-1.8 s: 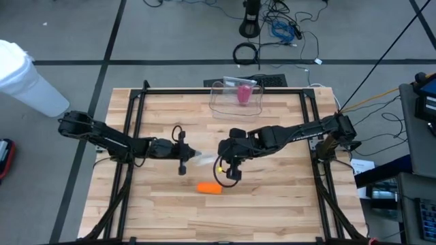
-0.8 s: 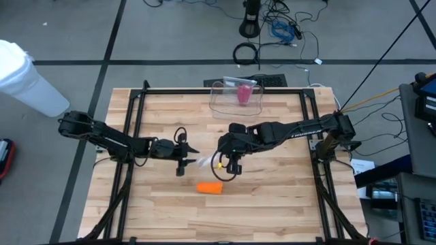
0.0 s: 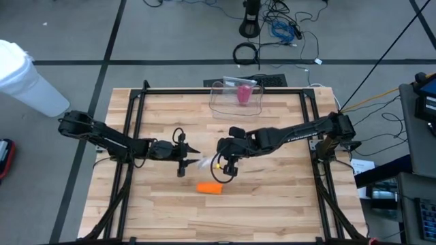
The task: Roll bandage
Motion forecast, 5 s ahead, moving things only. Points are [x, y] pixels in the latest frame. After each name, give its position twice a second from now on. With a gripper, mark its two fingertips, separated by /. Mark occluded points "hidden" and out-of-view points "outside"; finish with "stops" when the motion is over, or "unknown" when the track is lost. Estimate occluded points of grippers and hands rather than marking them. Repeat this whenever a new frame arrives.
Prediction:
clear plastic bag: [213, 160] [211, 160] [213, 156] [213, 154] [212, 156] [212, 157] [214, 151] [216, 145] [214, 147] [213, 154] [210, 155]
robot's left gripper: [200, 153]/[200, 161] [200, 152]/[200, 159] [197, 155]/[196, 161] [198, 149]/[199, 157] [200, 150]/[200, 160] [198, 155]/[198, 156] [196, 148]/[196, 148] [202, 148]/[202, 148] [202, 148]/[202, 148] [203, 154]/[203, 154] [202, 161]/[202, 161]
robot's right gripper: [221, 154]/[221, 154] [218, 154]/[218, 154] [224, 148]/[224, 148] [223, 149]/[223, 149] [220, 150]/[220, 150] [222, 156]/[222, 156] [221, 149]/[222, 146] [234, 156]/[236, 150] [230, 173]/[231, 168] [221, 161]/[220, 158] [217, 151]/[217, 146]

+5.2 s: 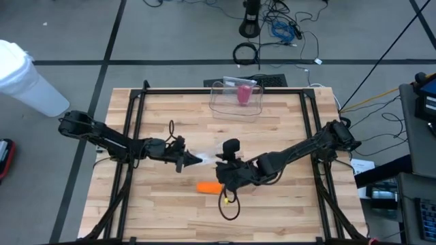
clear plastic bag: [208, 155] [209, 154] [210, 154] [211, 153] [221, 150] [219, 156] stops
robot's left gripper: [201, 162]/[201, 162] [201, 165]/[201, 165] [201, 164]/[201, 164] [202, 159]/[202, 161] [201, 156]/[200, 163] [199, 154]/[197, 163] [212, 155]/[211, 165] [212, 153]/[212, 162] [212, 157]/[212, 159] [212, 156]/[211, 162] [214, 157]/[213, 165]
robot's right gripper: [217, 161]/[217, 155] [216, 163]/[215, 158] [216, 158]/[216, 158] [217, 156]/[217, 156] [223, 165]/[223, 165] [221, 161]/[221, 161] [216, 160]/[216, 160] [217, 159]/[217, 159] [218, 163]/[218, 163] [227, 162]/[227, 162] [223, 163]/[223, 163]

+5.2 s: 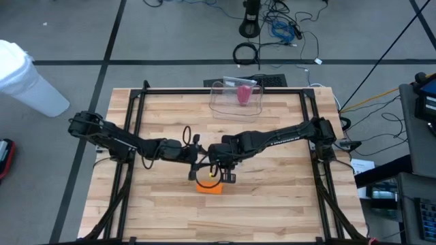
clear plastic bag: [217, 156] [220, 155] [224, 154] [228, 153] [229, 152] [229, 153] [228, 153] [226, 151] [226, 152] [221, 155] [220, 148]
robot's left gripper: [215, 157]/[214, 165] [220, 159]/[219, 166] [218, 161]/[218, 162] [217, 156]/[217, 156] [218, 152]/[218, 152] [219, 153]/[219, 153] [221, 156]/[221, 156] [216, 142]/[216, 142] [214, 143]/[215, 143] [209, 146]/[209, 146] [208, 145]/[208, 145]
robot's right gripper: [222, 164]/[222, 164] [222, 165]/[222, 165] [226, 166]/[226, 166] [225, 156]/[225, 152] [223, 159]/[221, 155] [223, 160]/[222, 155] [226, 156]/[226, 155] [228, 163]/[228, 163] [230, 165]/[230, 165] [224, 171]/[224, 166] [219, 172]/[220, 159]

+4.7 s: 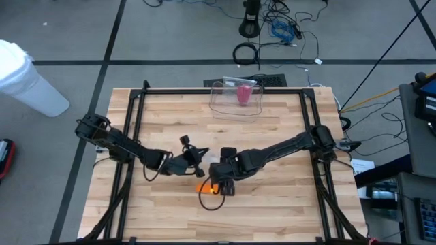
clear plastic bag: [218, 157] [221, 142] [212, 142] [208, 144] [206, 143] [205, 141] [205, 140] [204, 138] [206, 139] [206, 141] [207, 147]
orange bandage roll: [209, 188] [209, 188] [209, 188] [208, 188] [206, 189] [209, 177] [212, 165] [215, 153] [217, 155] [215, 152] [212, 154]
robot's left gripper: [209, 147]/[209, 147] [208, 143]/[208, 143] [203, 144]/[203, 144] [203, 149]/[203, 149] [202, 150]/[202, 150] [199, 146]/[199, 146] [200, 149]/[200, 149] [204, 149]/[204, 149] [208, 151]/[208, 151] [210, 157]/[210, 157] [213, 162]/[213, 162]
robot's right gripper: [222, 181]/[222, 171] [218, 172]/[219, 158] [210, 192]/[211, 178] [212, 195]/[213, 183] [211, 194]/[212, 189] [215, 180]/[216, 177] [220, 160]/[222, 157] stops

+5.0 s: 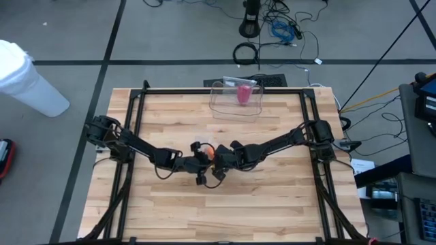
clear plastic bag: [207, 147] [206, 146] [211, 147] [216, 147] [218, 151] [220, 156] [221, 160] [223, 165] [225, 167] [222, 158] [229, 166]
orange bandage roll: [212, 154] [213, 154] [217, 156] [221, 158] [223, 160] [223, 163] [224, 165] [225, 168] [226, 168] [222, 160] [230, 167]
robot's left gripper: [213, 162]/[213, 162] [213, 158]/[213, 158] [212, 157]/[212, 157] [215, 160]/[215, 160] [219, 161]/[219, 161] [218, 161]/[218, 161] [218, 162]/[218, 162] [220, 165]/[220, 165] stops
robot's right gripper: [218, 162]/[220, 159] [219, 163]/[222, 158] [222, 163]/[225, 155] [223, 163]/[226, 155] [222, 165]/[224, 159] [223, 171]/[224, 164] [222, 168]/[224, 162] [223, 172]/[226, 162] [227, 171]/[230, 163] [233, 161]/[233, 161] [248, 170]/[248, 169]

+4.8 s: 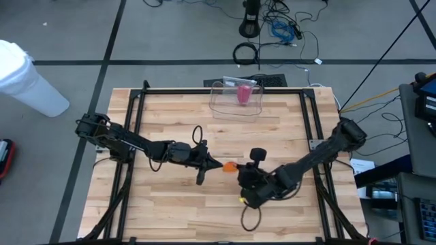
clear plastic bag: [229, 166] [229, 166] [230, 166] [231, 163] [232, 160] [229, 161] [226, 155] [225, 155] [226, 155] [224, 158] [220, 166]
orange bandage roll: [230, 167] [230, 167] [230, 167] [233, 163] [235, 160] [232, 162] [228, 156] [228, 155] [230, 154] [227, 158] [221, 168]
robot's left gripper: [222, 166]/[222, 166] [222, 165]/[222, 165] [222, 166]/[222, 166] [222, 158]/[222, 161] [215, 145]/[215, 151] [213, 149]/[213, 155] [211, 150]/[212, 156] [213, 149]/[214, 156] [212, 153]/[212, 154] [210, 155]/[210, 155] [210, 160]/[210, 160]
robot's right gripper: [237, 165]/[237, 164] [248, 172]/[249, 164] [240, 167]/[240, 159] [246, 164]/[246, 164] [242, 162]/[242, 162] [246, 144]/[246, 144] [242, 151]/[242, 151] [239, 152]/[239, 152] [239, 150]/[239, 150] [238, 161]/[238, 161] [222, 169]/[224, 157]

